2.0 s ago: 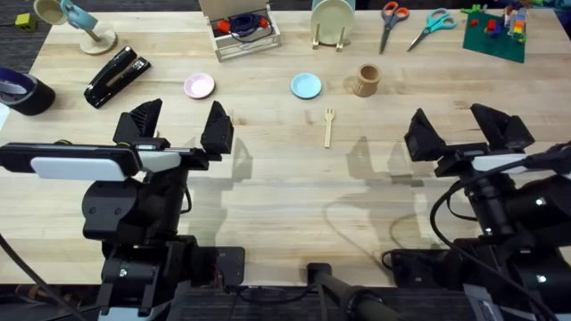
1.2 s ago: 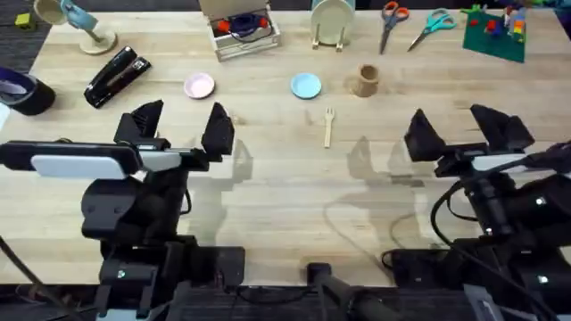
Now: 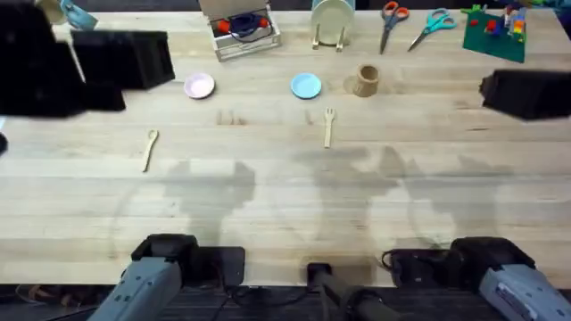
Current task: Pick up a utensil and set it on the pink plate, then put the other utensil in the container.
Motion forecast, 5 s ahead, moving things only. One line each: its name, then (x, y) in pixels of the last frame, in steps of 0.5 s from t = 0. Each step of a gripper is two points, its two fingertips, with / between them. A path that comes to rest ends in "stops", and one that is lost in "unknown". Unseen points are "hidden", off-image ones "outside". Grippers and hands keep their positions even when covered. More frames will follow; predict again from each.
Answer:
robot's left gripper: (61, 51)/(149, 52) (80, 57)/(161, 60) (61, 60)/(147, 66) (61, 64)/(147, 70) (128, 99)/(186, 107) (138, 124)/(187, 125) (139, 131)/(183, 135) (135, 145)/(176, 146) (129, 140)/(170, 140) (136, 144)/(175, 143) (137, 144)/(176, 142)
robot's right gripper: (489, 81)/(562, 76) (483, 72)/(554, 64) (481, 61)/(552, 52) stops

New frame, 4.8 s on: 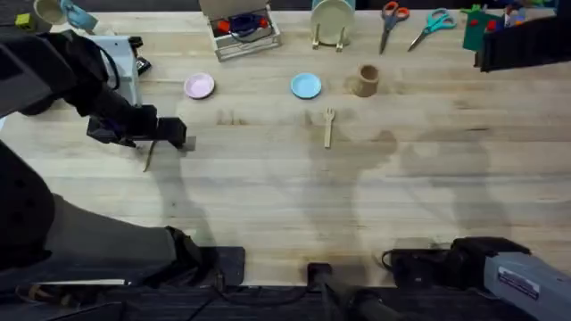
small wooden spoon: (150, 149) (150, 149) (155, 149) (160, 148) (163, 129) (167, 97) (172, 72) (184, 77) (196, 82) (201, 83) (202, 84)
robot's left gripper: (137, 144)/(176, 142) (137, 144)/(176, 143) (137, 144)/(176, 143) (162, 142)/(163, 142) (162, 142)/(163, 142) (156, 107)/(156, 107) (181, 59)/(181, 59) (203, 68)/(203, 68) (206, 77)/(206, 77) stops

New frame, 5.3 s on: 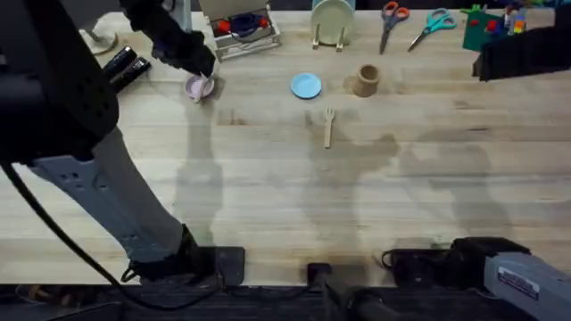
robot's left gripper: (202, 73)/(207, 73) (168, 36)/(197, 39) (146, 25)/(196, 31) (153, 40)/(201, 44) (163, 34)/(207, 45) (160, 34)/(196, 54) (198, 41)/(221, 71) (214, 47)/(234, 75) stops
robot's right gripper: (480, 67)/(550, 58) (480, 67)/(550, 58) (480, 67)/(550, 58) (480, 67)/(550, 58) (480, 67)/(550, 58) (480, 67)/(550, 58) (474, 65)/(540, 63) (429, 67)/(484, 80) (359, 89)/(401, 103) (328, 103)/(367, 116) (323, 117)/(360, 128)

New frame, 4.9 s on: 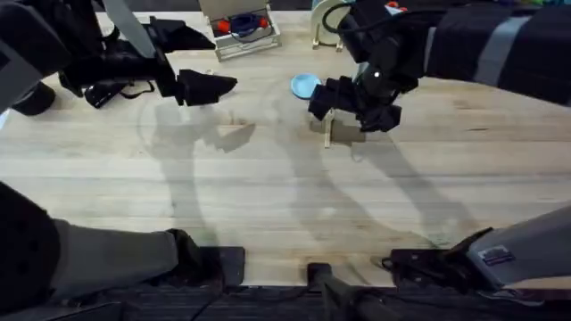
small wooden fork: (328, 128) (328, 128) (328, 128) (328, 128) (328, 128) (335, 128) (340, 128) (352, 128) (387, 80) (426, 36) (449, 13)
robot's right gripper: (323, 116)/(361, 127) (320, 119)/(357, 129) (320, 122)/(357, 130) (321, 125)/(358, 131) (320, 126)/(357, 131) (331, 126)/(347, 128) (338, 125)/(338, 125) (351, 131)/(351, 131) (384, 82)/(384, 82) (421, 28)/(421, 28) (445, 5)/(445, 5)

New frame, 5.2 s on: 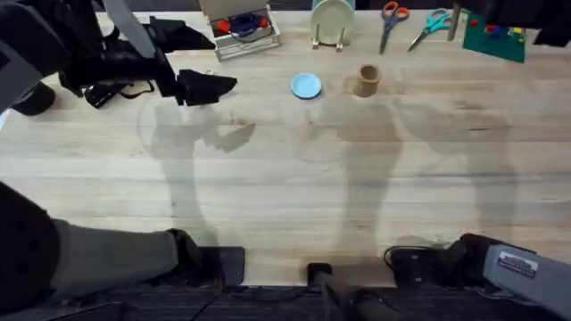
small wooden fork: (458, 4) (437, 5) (431, 11) (423, 18) (410, 27) (400, 40) (391, 54) (382, 68) (386, 59) (394, 44) (398, 31)
robot's right gripper: outside outside (436, 3)/(436, 3) (431, 3)/(431, 3) (412, 28)/(412, 28) (393, 49)/(393, 49) (387, 60)/(387, 60) (383, 69)/(383, 69) (382, 70)/(382, 70) (390, 55)/(390, 55) (399, 32)/(399, 32)

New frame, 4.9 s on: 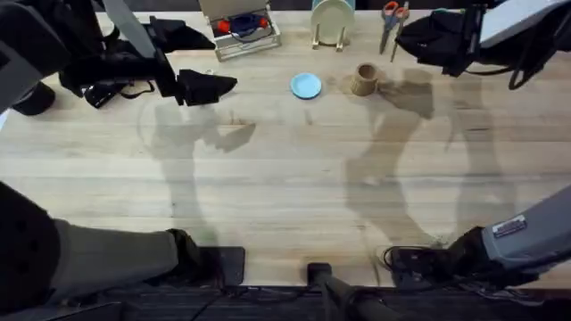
small wooden fork: (400, 32) (392, 28) (383, 25) (377, 34) (372, 47) (367, 58) (365, 64) (363, 67) (361, 70) stops
robot's right gripper: (400, 36)/(400, 36) (384, 28)/(384, 28) (384, 27)/(384, 27) (381, 33)/(381, 33) (374, 47)/(374, 46) (369, 58)/(369, 58) (367, 63)/(367, 63) (364, 70)/(364, 70) (364, 74)/(365, 66) (364, 75)/(365, 62) (372, 57)/(374, 33)

